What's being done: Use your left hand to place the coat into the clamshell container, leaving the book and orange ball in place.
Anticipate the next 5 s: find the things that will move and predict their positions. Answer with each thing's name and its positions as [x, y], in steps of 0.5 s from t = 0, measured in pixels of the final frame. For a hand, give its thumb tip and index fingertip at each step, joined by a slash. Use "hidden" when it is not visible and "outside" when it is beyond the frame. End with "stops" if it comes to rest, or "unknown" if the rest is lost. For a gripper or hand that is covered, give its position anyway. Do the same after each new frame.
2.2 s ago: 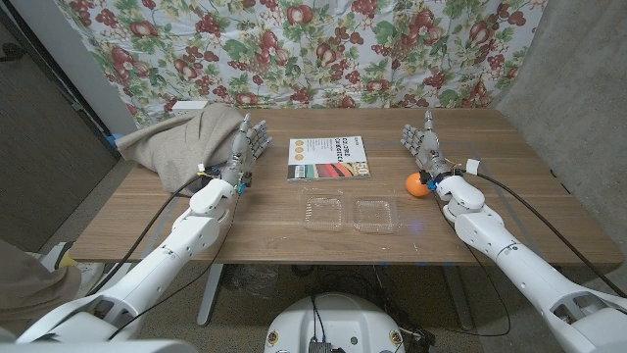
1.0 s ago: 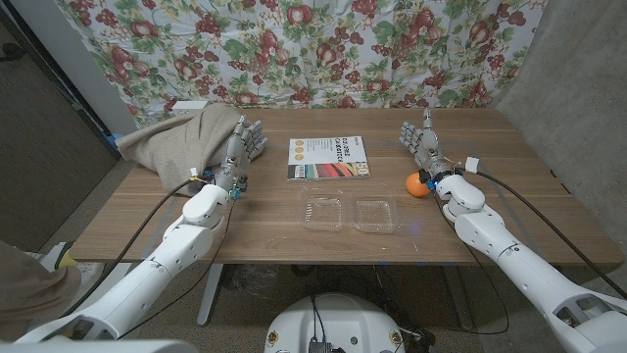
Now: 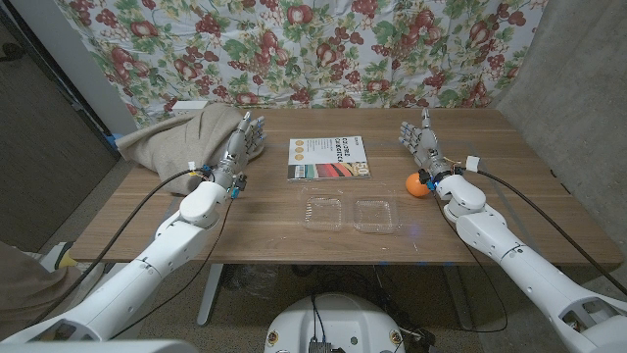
left robot hand: [249, 112]/[263, 118] [251, 112]/[264, 117] [254, 111]/[265, 116] [255, 110]/[265, 114] [256, 110]/[264, 114] [257, 111]/[257, 115] [257, 112]/[250, 115] [256, 113]/[248, 114] [252, 113]/[246, 112] stops

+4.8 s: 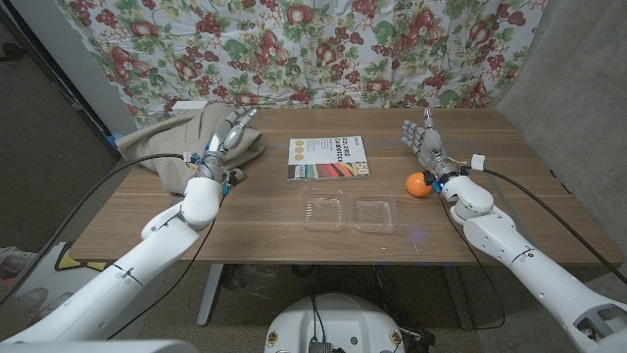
left robot hand: [256, 110]/[245, 109] [261, 110]/[247, 106] [263, 108]/[248, 104] [260, 110]/[243, 106] [255, 111]/[238, 106] [251, 112]/[234, 105] [248, 114]/[231, 105] [248, 118]/[232, 105] [249, 121]/[232, 105] [250, 123]/[232, 106] [250, 125]/[232, 110]

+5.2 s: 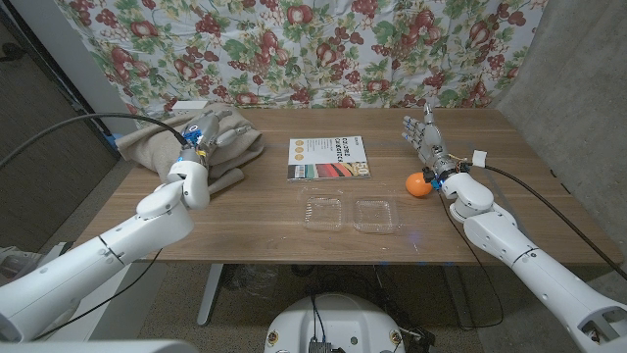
left robot hand: [251, 126]/[232, 112] [250, 132]/[234, 115] [250, 137]/[235, 119] [247, 140]/[232, 121] [242, 143]/[229, 123] [238, 145]/[225, 126] [237, 148]/[223, 128] [237, 149]/[224, 128] [231, 148]/[222, 127] [225, 147]/[219, 125] [224, 147]/[219, 125]

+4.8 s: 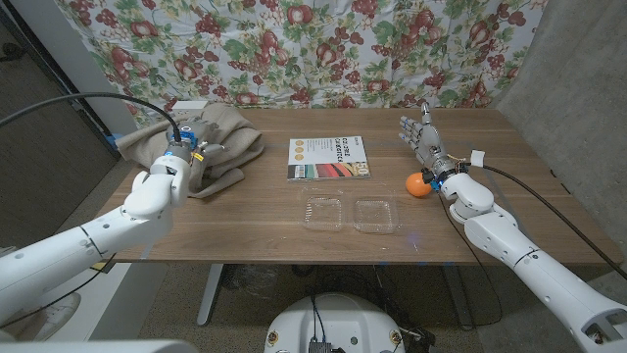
left robot hand: [223, 147]/[218, 125] [224, 148]/[220, 125] [228, 152]/[224, 128] [227, 155]/[223, 132] [225, 159]/[220, 136] [224, 161]/[219, 140] [221, 161]/[220, 143] [218, 161]/[220, 146] stops

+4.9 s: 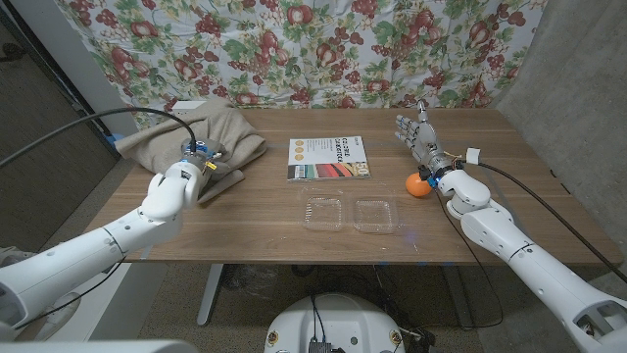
beige coat: [193, 146] [194, 146] [194, 146] [194, 147] [194, 147] [194, 147] [194, 147] [195, 147] [196, 146] [199, 144] [208, 140]
left robot hand: [219, 160]/[224, 149] [220, 160]/[224, 150] [222, 162]/[226, 153] [222, 163]/[226, 154] [222, 164]/[227, 154] [222, 164]/[228, 154] [223, 163]/[229, 154] [224, 160]/[230, 151] [224, 148]/[232, 138] [224, 132]/[233, 120] [224, 117]/[233, 102]

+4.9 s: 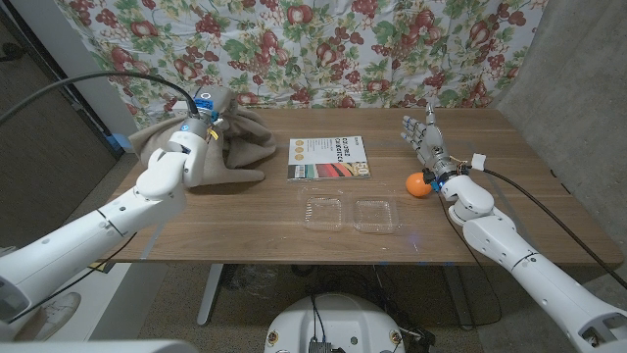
beige coat: [206, 141] [216, 137] [217, 131] [218, 121] [226, 113] [236, 111] [245, 110] [254, 112] [261, 114] [268, 116] [272, 118]
left robot hand: [224, 122]/[233, 107] [220, 98]/[232, 82] [222, 80]/[235, 59] [227, 64]/[240, 38] [237, 52]/[250, 23] [247, 49]/[260, 21] [256, 47]/[271, 22] [266, 48]/[282, 22] [277, 51]/[295, 19] [287, 53]/[309, 15] [293, 55]/[318, 15]
right robot hand: [429, 104]/[405, 118] [431, 105]/[406, 119] [433, 107]/[407, 120] [435, 108]/[408, 121] [435, 109]/[409, 121] [435, 109]/[409, 121] stops

